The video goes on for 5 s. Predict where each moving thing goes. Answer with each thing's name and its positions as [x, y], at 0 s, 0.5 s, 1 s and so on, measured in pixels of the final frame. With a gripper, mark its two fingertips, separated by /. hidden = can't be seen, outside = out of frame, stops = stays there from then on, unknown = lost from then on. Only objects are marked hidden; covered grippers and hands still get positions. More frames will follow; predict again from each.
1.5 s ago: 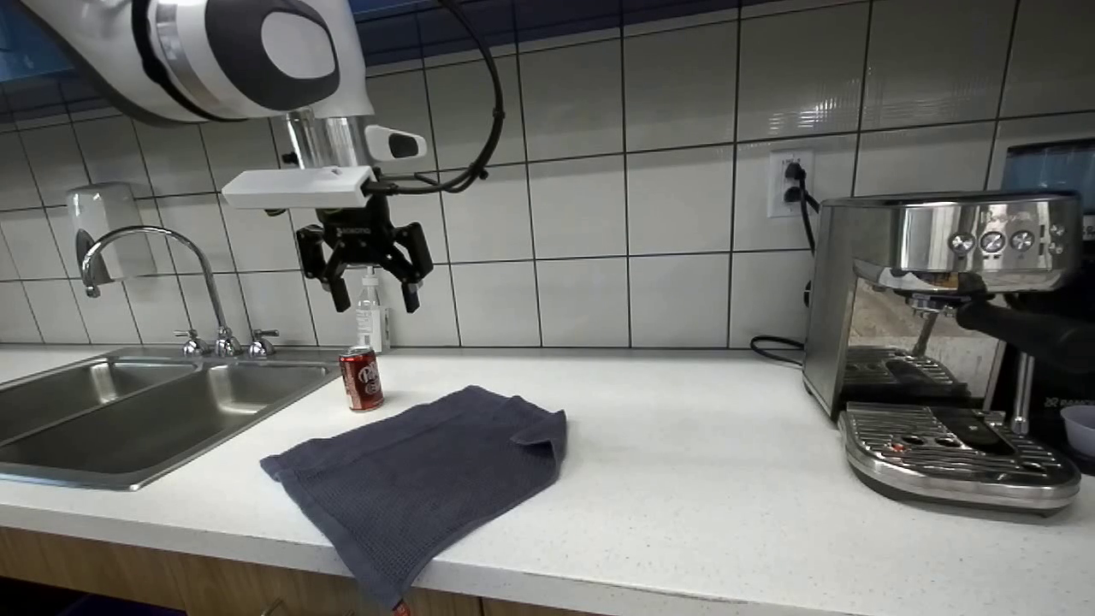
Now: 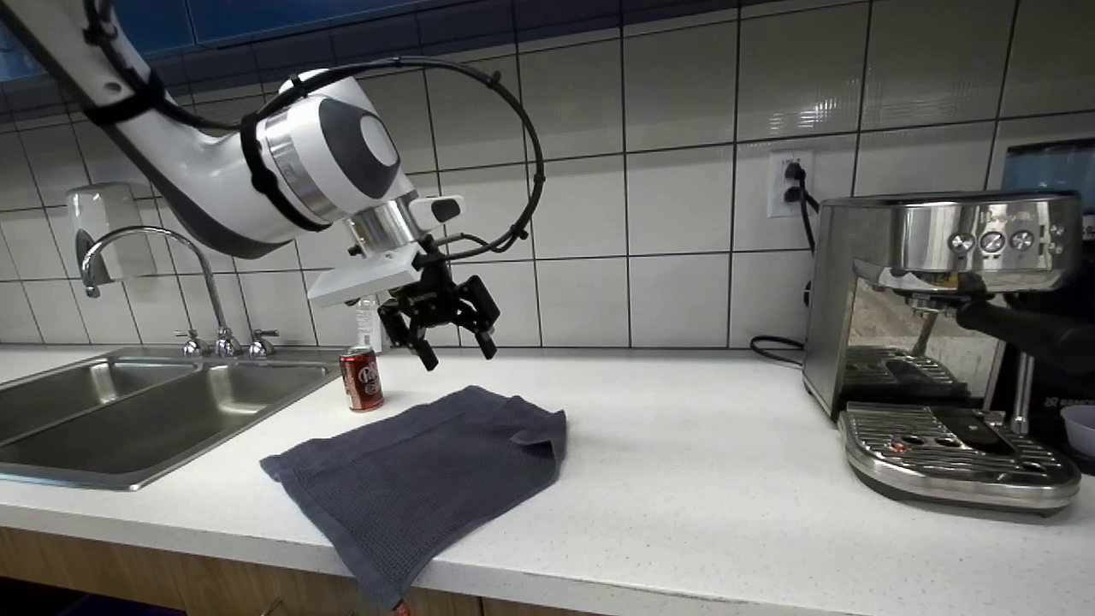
gripper: [489, 355]/[434, 368] [511, 373]/[458, 391] [525, 395]/[474, 414] [533, 405]/[484, 425] [544, 410]/[497, 431] [563, 417]/[516, 439] [567, 419]/[520, 443] [561, 428]/[529, 444] [547, 438]/[544, 439] [546, 435]/[544, 436] [540, 410]/[537, 410]

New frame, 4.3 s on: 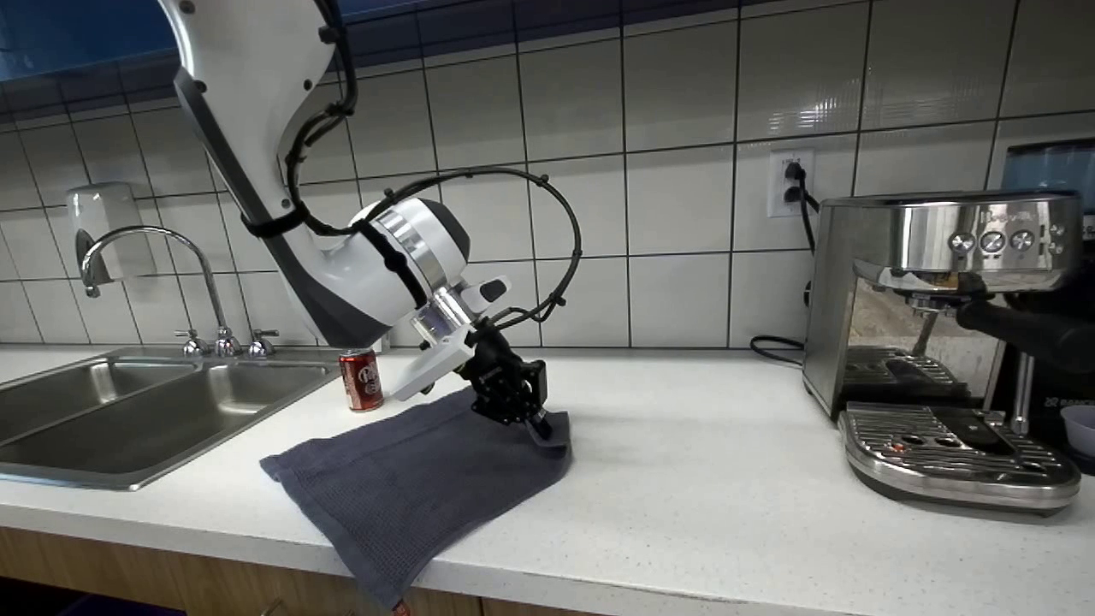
dark blue-gray towel: [421, 474] [421, 472] [417, 472] [413, 469] [405, 467] [401, 461] [395, 457] [387, 452] [381, 452] [375, 454] [368, 456]
gripper: [546, 437]/[544, 438] [543, 420]/[541, 420] [532, 396]/[530, 397] [513, 377]/[511, 377] [480, 358]/[477, 358] [442, 351]/[440, 351] [415, 350]/[412, 350] [382, 348]/[379, 349] [357, 362]/[355, 362] [334, 372]/[332, 372] [318, 375]/[315, 375]

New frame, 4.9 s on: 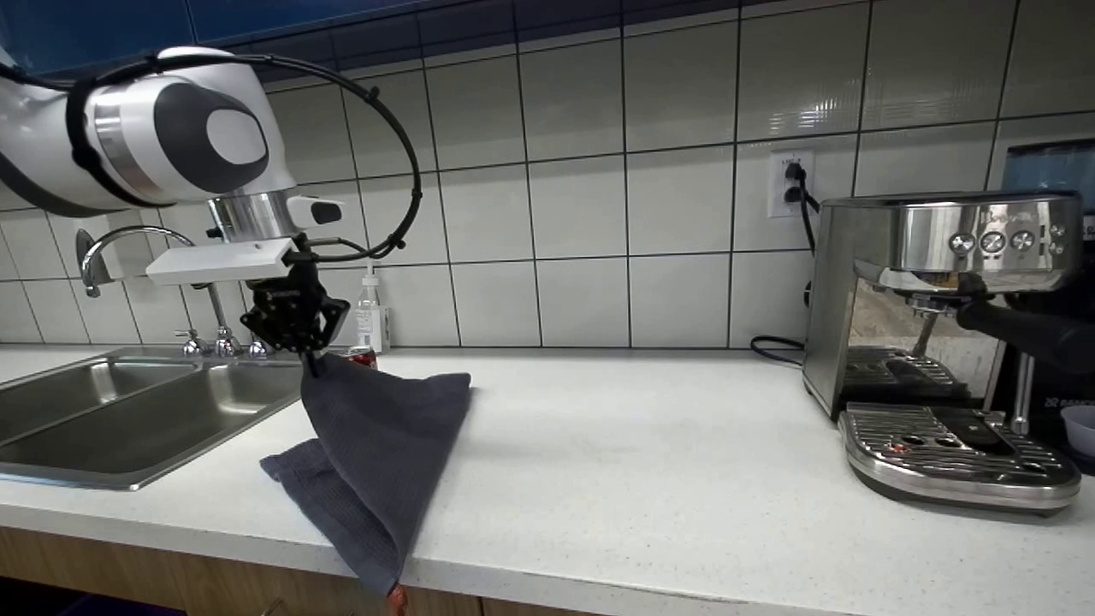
dark blue-gray towel: [370, 455] [360, 459] [352, 463] [349, 465] stops
gripper: [320, 374]/[317, 374] [302, 382]/[300, 382] [283, 391]/[280, 391] [276, 404]/[274, 404] [280, 413]/[277, 413] [280, 421]/[278, 421] [277, 429]/[274, 429] [283, 438]/[280, 439] [289, 434]/[278, 436] [303, 421]/[260, 426] [318, 393]/[263, 399]

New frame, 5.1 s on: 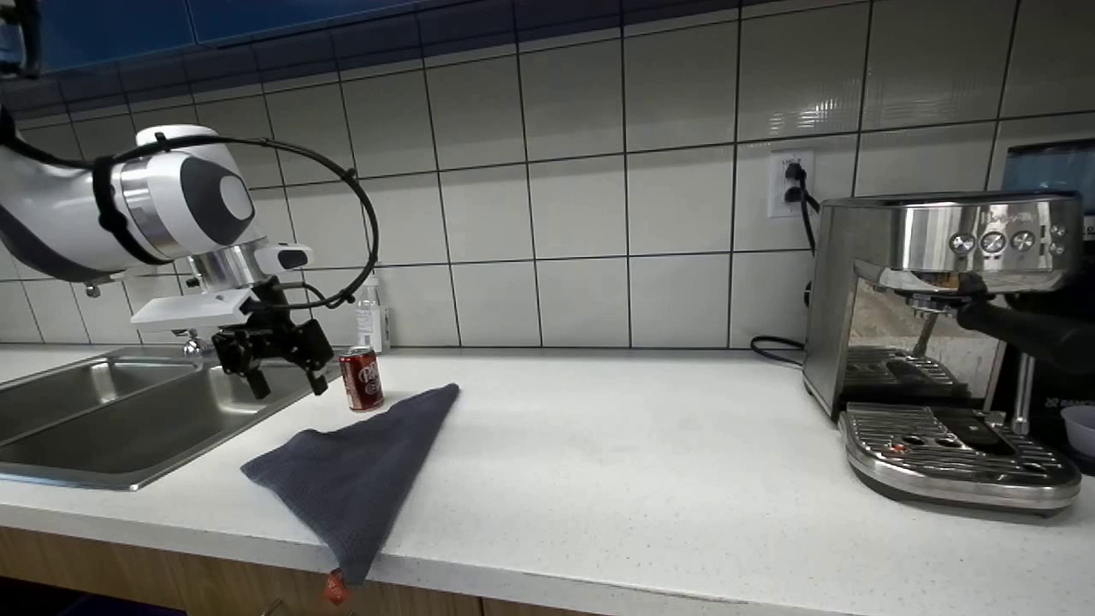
gripper: [321, 391]/[265, 396] [343, 377]/[286, 381] [375, 371]/[315, 376] [372, 374]/[312, 379] [372, 374]/[312, 379] [379, 379]/[319, 383] [414, 385]/[357, 386] [424, 385]/[372, 381] [437, 378]/[389, 374] [447, 380]/[403, 375] [455, 385]/[413, 379]

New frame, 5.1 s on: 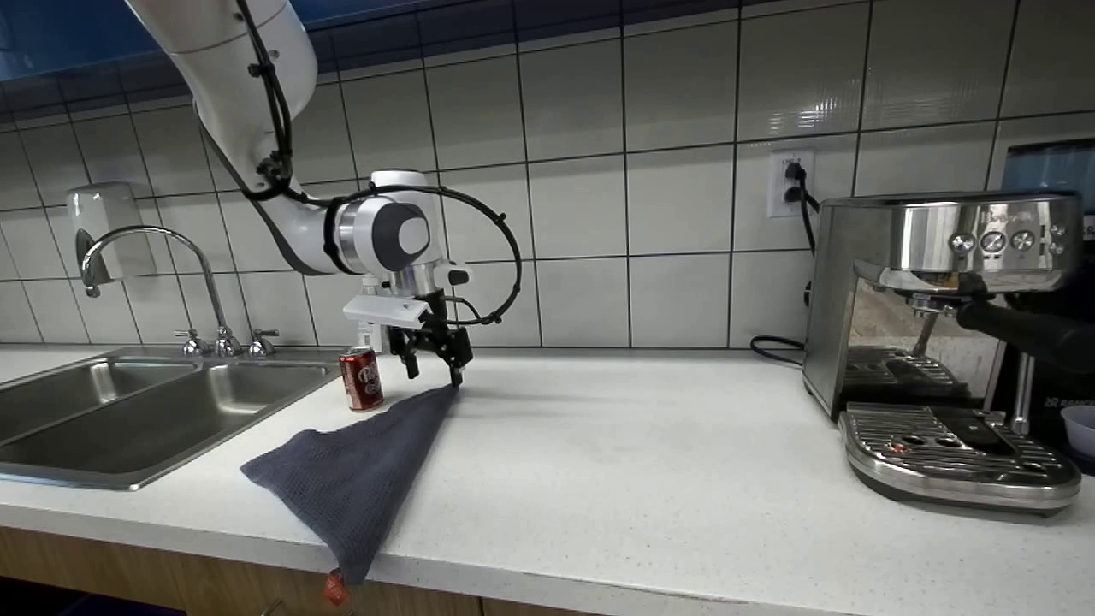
gripper: [457, 385]/[415, 379] [463, 390]/[422, 384] [463, 390]/[422, 384] [466, 394]/[424, 388] [465, 393]/[424, 387] [464, 392]/[423, 386] [464, 392]/[425, 387] [456, 394]/[439, 392] [449, 393]/[448, 393] [450, 385]/[449, 385] [450, 371]/[449, 371]

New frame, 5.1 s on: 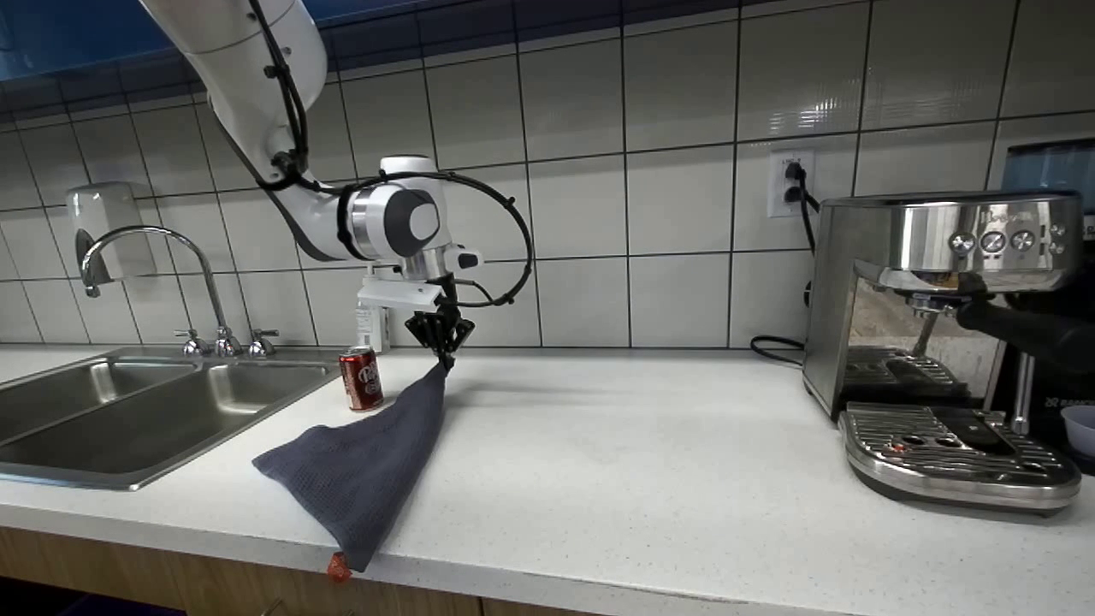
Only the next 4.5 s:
gripper: [449, 370]/[448, 370] [444, 366]/[443, 366] [442, 356]/[441, 356] [429, 352]/[428, 352] [421, 355]/[420, 355] [415, 355]/[414, 355] [423, 350]/[422, 350] [420, 351]/[419, 351] [408, 357]/[406, 357] [399, 356]/[397, 356]

